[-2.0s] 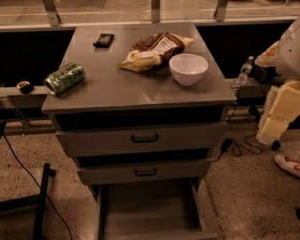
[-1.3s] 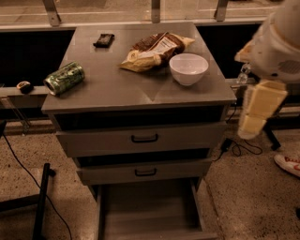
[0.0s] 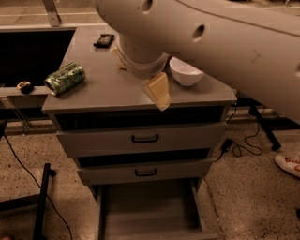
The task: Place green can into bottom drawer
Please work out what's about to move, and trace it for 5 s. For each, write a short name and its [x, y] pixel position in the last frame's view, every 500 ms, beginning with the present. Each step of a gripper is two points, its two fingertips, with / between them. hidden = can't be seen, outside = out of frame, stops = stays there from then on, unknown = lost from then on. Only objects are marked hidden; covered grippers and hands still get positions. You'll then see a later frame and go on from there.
green can: [65, 78] [65, 78] [65, 78] [65, 78] [65, 78] [65, 78] [65, 78] [64, 79] [72, 76] [90, 77] [119, 87]
robot gripper: [113, 52]/[163, 108] [106, 44]/[153, 98] [100, 37]/[144, 87] [83, 44]/[121, 84] [66, 51]/[99, 81] [53, 59]/[81, 81] [46, 69]/[73, 89] [50, 72]/[71, 89] [59, 69]/[78, 87] [78, 68]/[95, 88] [108, 78]/[123, 101]

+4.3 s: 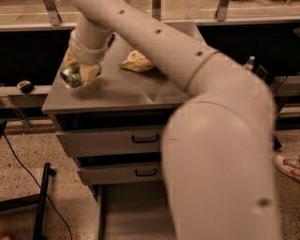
green can: [81, 73] [109, 84] [138, 95] [159, 102] [158, 117] [159, 137] [166, 151] [173, 166] [179, 174] [184, 178] [183, 175]
robot gripper: [67, 64]/[85, 84] [98, 74]/[113, 97] [128, 84]/[142, 109] [150, 91]/[161, 118] [152, 106]/[159, 133] [155, 125]/[159, 151] [163, 140]/[164, 165] [171, 155]/[170, 179] [178, 163]/[174, 186] [183, 168]/[178, 189] [184, 166]/[177, 185]

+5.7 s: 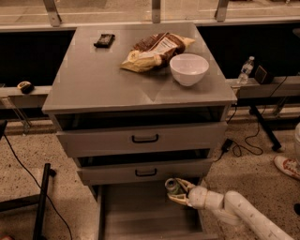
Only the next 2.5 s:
green can: [175, 187] [171, 194] [168, 201] [162, 207] [161, 209] [160, 211]
robot gripper: [176, 179]/[169, 196] [172, 187]/[166, 203] [169, 194]/[163, 210] [163, 199]/[158, 216] [162, 200]/[158, 219] [160, 201]/[158, 223]

